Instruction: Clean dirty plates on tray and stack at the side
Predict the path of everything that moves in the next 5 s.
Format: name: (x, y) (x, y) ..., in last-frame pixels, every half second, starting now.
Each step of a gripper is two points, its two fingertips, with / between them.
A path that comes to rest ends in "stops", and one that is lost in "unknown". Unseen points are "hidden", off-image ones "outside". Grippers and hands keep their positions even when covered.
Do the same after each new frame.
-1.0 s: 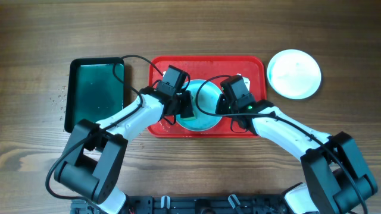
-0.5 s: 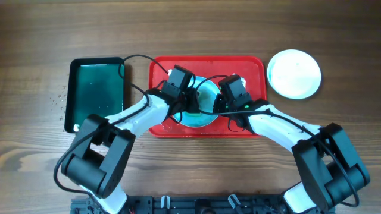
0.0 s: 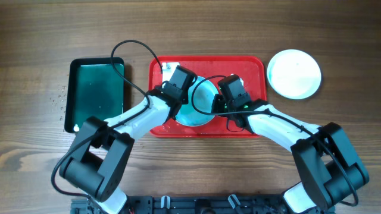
light blue plate: (194, 101) (194, 103) (191, 104) (207, 87) (210, 63) (244, 64) (286, 72) (294, 74) stops
green sponge: hidden (195, 95) hidden (100, 89) (101, 89) (103, 89) (104, 90) (101, 91) hidden hidden hidden
robot's left gripper: (172, 89)/(172, 89) (192, 90)/(193, 90) (154, 77)/(154, 77) (94, 88)/(94, 88) (96, 88)/(96, 88) (96, 88)/(96, 88) (98, 89)/(98, 89) (99, 82)/(99, 82) (86, 99)/(99, 79) (90, 94)/(110, 73) (100, 97)/(120, 77)
robot's right gripper: (218, 104)/(219, 104) (219, 104)/(219, 104) (217, 105)/(217, 105) (232, 80)/(232, 80) (222, 48)/(222, 48) (270, 58)/(270, 58) (334, 73)/(337, 76) (285, 62)/(310, 75) (229, 90)/(261, 88) (261, 134)/(294, 131) (259, 138)/(292, 137)

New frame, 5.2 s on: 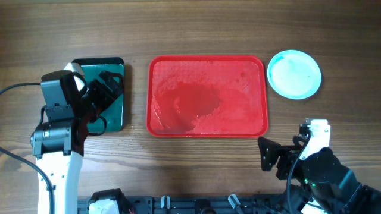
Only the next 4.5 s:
robot's left gripper: (100, 97)/(120, 77) (100, 97)/(120, 77) (100, 97)/(120, 77) (102, 107)/(122, 86) (110, 116)/(134, 111) (100, 114)/(130, 112) (101, 113)/(133, 114) stops
robot's right gripper: (259, 138)/(292, 137) (262, 111)/(293, 101) (284, 107)/(317, 110) stops

